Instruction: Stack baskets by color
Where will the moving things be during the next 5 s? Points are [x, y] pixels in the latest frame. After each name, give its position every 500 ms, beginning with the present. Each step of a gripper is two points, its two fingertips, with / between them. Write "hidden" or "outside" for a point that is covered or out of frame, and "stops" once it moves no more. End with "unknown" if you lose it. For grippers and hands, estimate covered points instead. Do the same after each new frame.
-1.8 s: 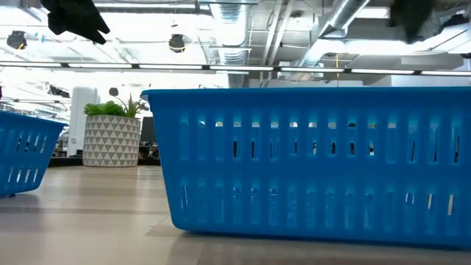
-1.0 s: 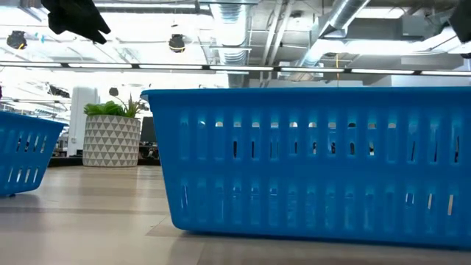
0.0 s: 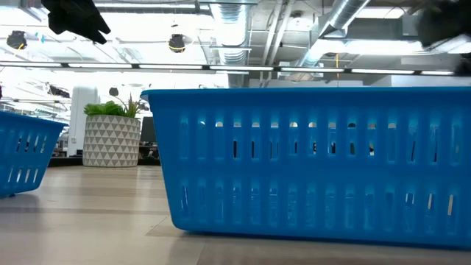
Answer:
blue slotted plastic basket: [324, 165] [324, 165] [324, 165] [351, 165] [384, 164] [378, 163] [375, 163] [365, 162] [327, 160] [294, 159] [289, 159]
blue basket with clear wrap: hidden [330, 7] [333, 25] [357, 40] [385, 125] [378, 149] [375, 150] [365, 151] [327, 152] [294, 154] [289, 154]
robot's left gripper: [105, 43]/[109, 34] [106, 43]/[109, 34] [106, 43]/[110, 34] [104, 44]/[107, 35] [104, 45]/[107, 36] [104, 45]/[107, 36] [103, 46]/[106, 37] [103, 45]/[107, 37] [104, 45]/[107, 37] [102, 47]/[105, 39] [98, 49]/[101, 40]
robot's right gripper: outside [347, 13]/[347, 14] [288, 0]/[287, 1] [303, 54]/[302, 56] [338, 104]/[332, 111] [296, 127]/[291, 132] [317, 69]/[311, 84] [355, 153]/[347, 158] [301, 170]/[299, 170] [273, 166]/[273, 166] [211, 83]/[213, 87]

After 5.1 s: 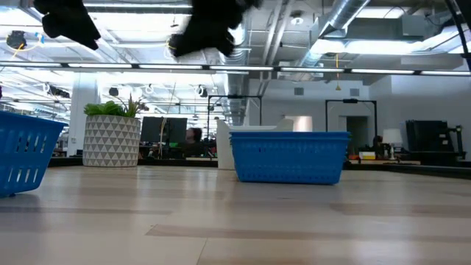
blue slotted plastic basket: [289, 159] [289, 159] [289, 159] [289, 159] [289, 159] [289, 159] [289, 159] [290, 160] [299, 160] stops
blue basket with clear wrap: [289, 154] [289, 154] [289, 154] [289, 154] [289, 154] [289, 154] [289, 154] [290, 154] [299, 155] stops
blue slotted plastic basket: [15, 152] [15, 152] [15, 152] [19, 148] [64, 89] [241, 43] [288, 84] [291, 129] [300, 142] [301, 146] [301, 148]
robot's left gripper: [97, 49]/[100, 40] [96, 49]/[98, 39] [96, 50]/[98, 40] [96, 50]/[99, 40] [95, 50]/[98, 40] [96, 49]/[99, 40] [98, 49]/[101, 41] [99, 49]/[102, 41] [99, 49]/[102, 41] [100, 48]/[103, 40] [108, 42]/[115, 35]
robot's right gripper: [177, 54]/[180, 61] [49, 27]/[75, 50] outside/[21, 112] [18, 136]/[42, 142] [83, 96]/[84, 96] [272, 18]/[272, 18] [313, 88]/[313, 88] [305, 120]/[305, 120] [313, 127]/[312, 128] [292, 110]/[290, 114] outside/[308, 12]

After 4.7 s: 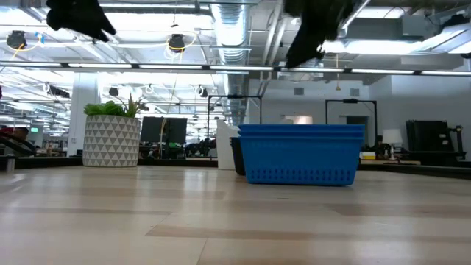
robot's left gripper: [106, 43]/[113, 36] [116, 32]/[123, 25] [118, 24]/[120, 10] [117, 71]/[118, 59] [121, 77]/[119, 65] stops
robot's right gripper: [285, 63]/[284, 73] outside outside [391, 15]/[375, 35] [389, 44]/[373, 60] [389, 60]/[374, 75] stops

